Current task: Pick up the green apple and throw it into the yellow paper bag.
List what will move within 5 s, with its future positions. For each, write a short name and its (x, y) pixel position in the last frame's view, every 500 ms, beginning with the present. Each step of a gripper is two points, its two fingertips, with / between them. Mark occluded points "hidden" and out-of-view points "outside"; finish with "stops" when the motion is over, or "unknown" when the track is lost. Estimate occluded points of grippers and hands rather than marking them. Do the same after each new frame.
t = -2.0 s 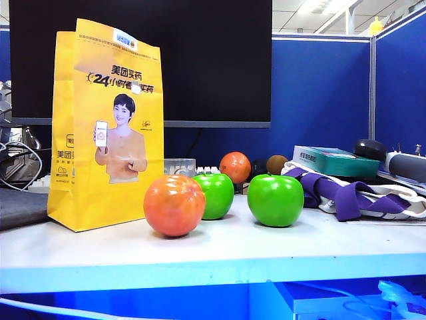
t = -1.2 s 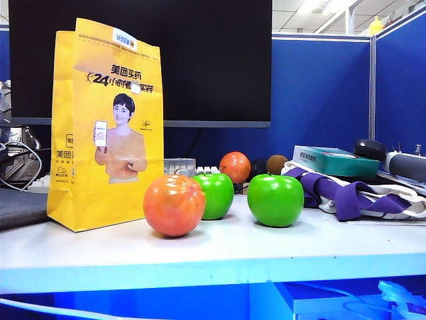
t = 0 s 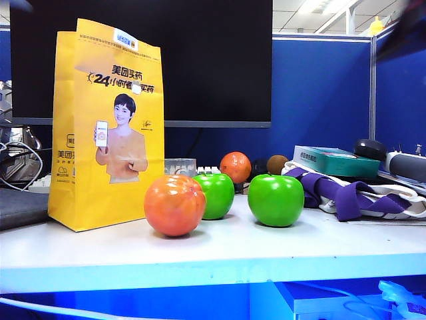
green apple: (276, 201) (276, 201) (276, 201) (276, 201) (274, 200) (257, 199) (249, 198) (248, 191) (246, 146) (234, 80) hidden
robot's left gripper: outside (78, 67)/(112, 44) (82, 51)/(116, 29) (86, 59)/(120, 38) (89, 64)/(123, 41) (90, 66)/(124, 43) (91, 69)/(125, 46) (91, 72)/(125, 49) (91, 62)/(125, 38) outside outside
robot's right gripper: (384, 51)/outside (294, 88)/(334, 104) (265, 138)/(301, 154) (258, 163)/(293, 175) (259, 184)/(294, 193) (239, 187)/(273, 195) (233, 188)/(268, 196) (237, 187)/(266, 193) (233, 134)/(260, 141) (218, 18)/(243, 36) outside

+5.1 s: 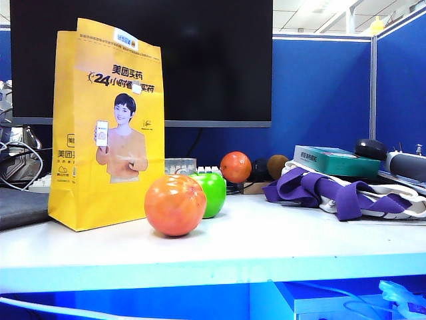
green apple: hidden (122, 0) (116, 0) (117, 15) hidden hidden hidden hidden hidden hidden hidden
robot's right gripper: outside outside outside outside outside outside outside outside outside outside (399, 146)/outside

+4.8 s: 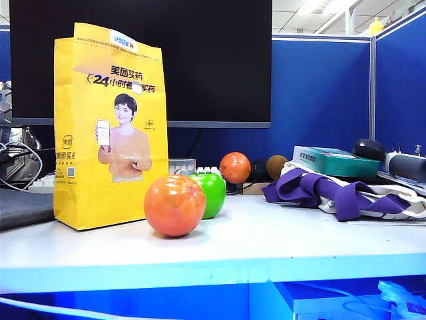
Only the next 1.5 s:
robot's right gripper: outside (379, 72)/outside (416, 60)/outside (423, 78)/outside

